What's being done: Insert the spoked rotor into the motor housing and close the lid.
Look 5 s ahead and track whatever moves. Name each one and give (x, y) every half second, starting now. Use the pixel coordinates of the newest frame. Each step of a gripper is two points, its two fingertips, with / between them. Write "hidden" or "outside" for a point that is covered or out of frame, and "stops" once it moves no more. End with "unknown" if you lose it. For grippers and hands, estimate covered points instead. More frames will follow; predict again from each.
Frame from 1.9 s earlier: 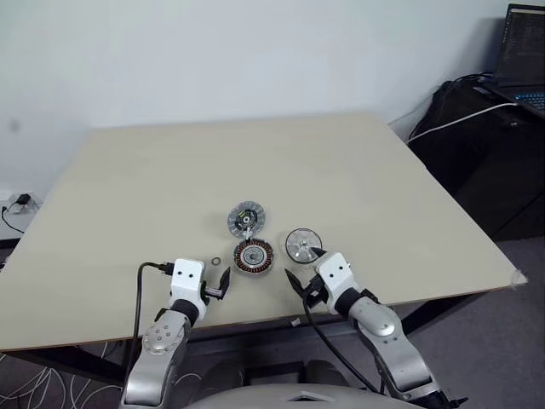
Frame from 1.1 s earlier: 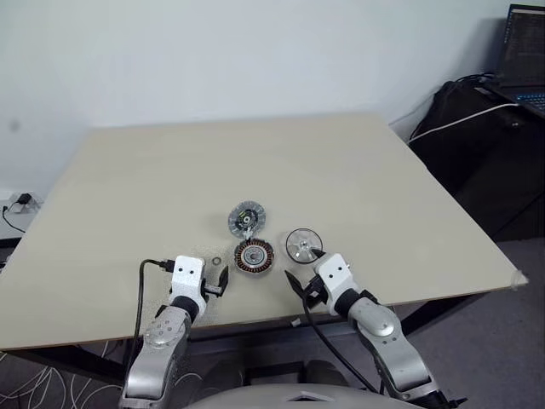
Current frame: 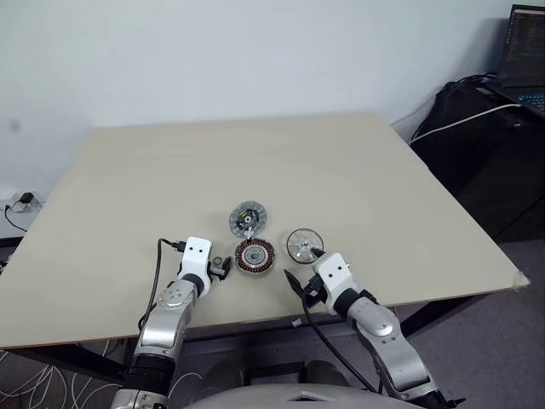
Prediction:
small metal ring: (216, 261) (216, 261) hidden hidden hidden hidden (254, 255) (254, 255) (253, 255) hidden hidden
left gripper: (201, 253)/(231, 256) (209, 255)/(226, 256) (209, 253)/(220, 254) (248, 234)/(258, 235) (250, 245)/(259, 247) (250, 251)/(260, 253) (235, 242)/(263, 246) (198, 250)/(209, 250) (189, 256)/(195, 256) (198, 261)/(203, 261) (216, 277)/(221, 277)
right gripper: (284, 269)/(311, 248) (283, 268)/(309, 247) (282, 268)/(309, 247) (282, 268)/(309, 247) (283, 268)/(310, 247) (283, 267)/(310, 247) (283, 267)/(310, 247) (277, 256)/(293, 244) (256, 256)/(263, 251) (246, 259)/(251, 254) (241, 259)/(246, 255)

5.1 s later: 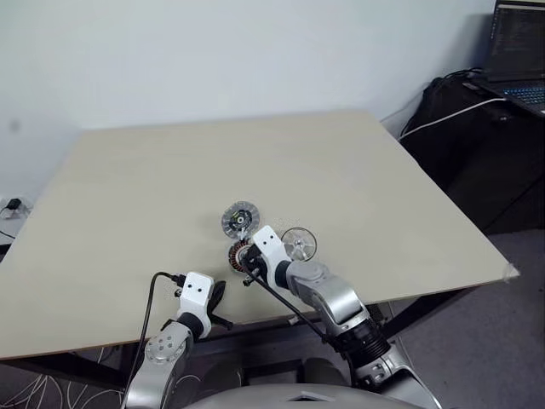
right gripper: (240, 259)/(245, 255) (241, 257)/(246, 253) (245, 256)/(250, 251) (238, 251)/(244, 247) (236, 255)/(241, 251) (248, 266)/(253, 262) (232, 246)/(238, 243) (247, 239)/(253, 235) (260, 231)/(267, 227) (290, 228)/(302, 222) (302, 236)/(328, 238)

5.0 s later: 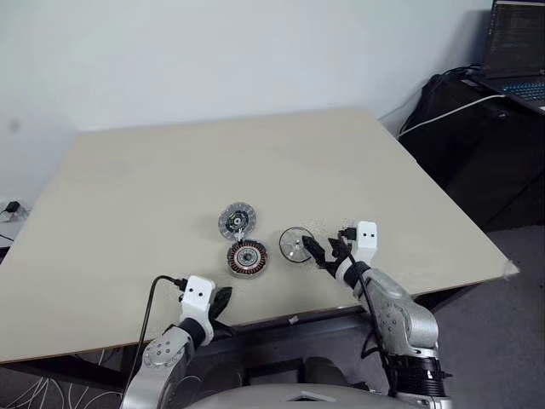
spoked rotor: (297, 245) (297, 245) (297, 242) (297, 240) (295, 237) (278, 236) (249, 243) (246, 249) (245, 251) stops
right gripper: (302, 236)/(328, 238) (298, 233)/(317, 241) (291, 238)/(302, 244) (289, 243)/(295, 247) (296, 244)/(301, 248) (281, 245)/(286, 250) (255, 251)/(260, 256) (254, 256)/(260, 261) (253, 258)/(258, 262) (256, 258)/(261, 261) (264, 252)/(269, 257)

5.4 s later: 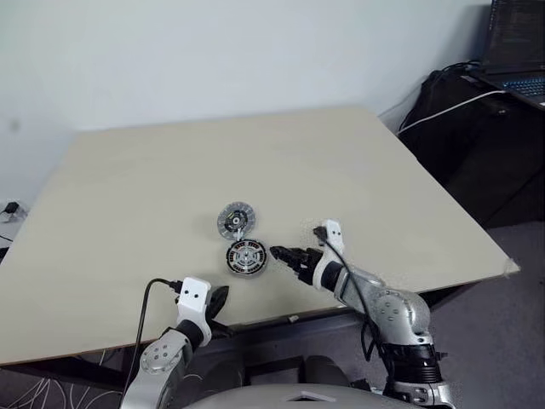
spoked rotor: (246, 256) (247, 256) (246, 256) (246, 256) (246, 256) (246, 256) (247, 257) (249, 257) (268, 254) (269, 256) (263, 256)
motor housing with copper coils: (247, 258) (247, 258) (247, 258) (247, 258) (247, 258) (247, 258) (247, 258) (250, 259) (267, 256) (267, 258) (262, 259)
round gray motor lid: (236, 221) (238, 221) (237, 221) (238, 221) (238, 221) (238, 221) (240, 221) (250, 221) (286, 221) hidden hidden
right gripper: (270, 248)/(275, 253) (239, 247)/(244, 244) (240, 257)/(245, 252) (242, 262)/(247, 250) (246, 263)/(249, 250) (250, 265)/(250, 250) (253, 264)/(251, 251) (254, 264)/(252, 252) (265, 263)/(267, 252) (258, 266)/(263, 254) (249, 263)/(255, 253)

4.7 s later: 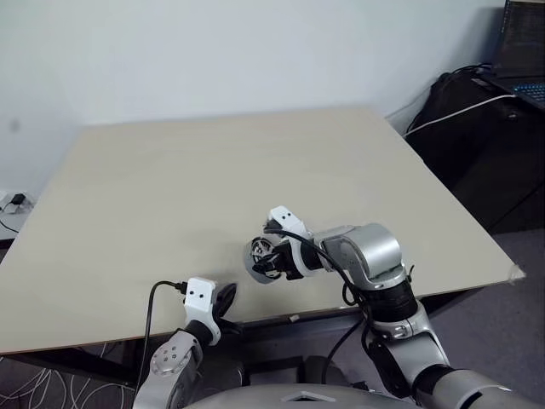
spoked rotor: (267, 257) (260, 257) (253, 259) (248, 260) (251, 259) (251, 259) (251, 259) (251, 259) hidden hidden hidden
motor housing with copper coils: (264, 260) (259, 259) (252, 261) stops
round gray motor lid: hidden hidden hidden (280, 244) (283, 242) (278, 243) (263, 248) (252, 255) stops
right gripper: (253, 268)/(259, 256) (246, 261)/(251, 251) (237, 257)/(242, 248) (218, 197)/(242, 186) (305, 217)/(326, 204) (291, 247)/(307, 236) (263, 249)/(274, 240) (240, 255)/(250, 245) (234, 253)/(243, 241) (232, 257)/(243, 237) (238, 268)/(248, 239)

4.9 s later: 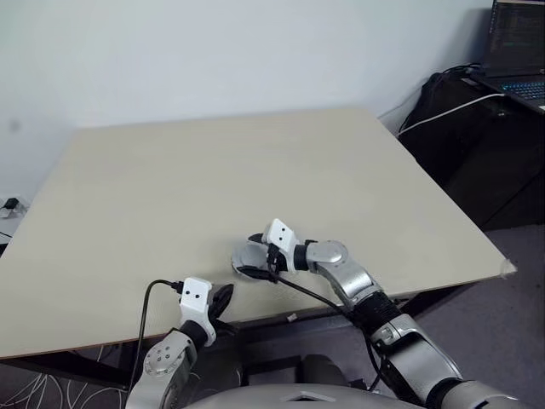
left gripper: (228, 284)/(233, 285) (227, 282)/(232, 283) (227, 280)/(232, 281) (228, 280)/(233, 281) (228, 280)/(233, 281) (228, 280)/(233, 281) (230, 265)/(235, 266) (234, 257)/(239, 259) (225, 256)/(230, 258) (232, 239)/(237, 241) (240, 245)/(245, 247)

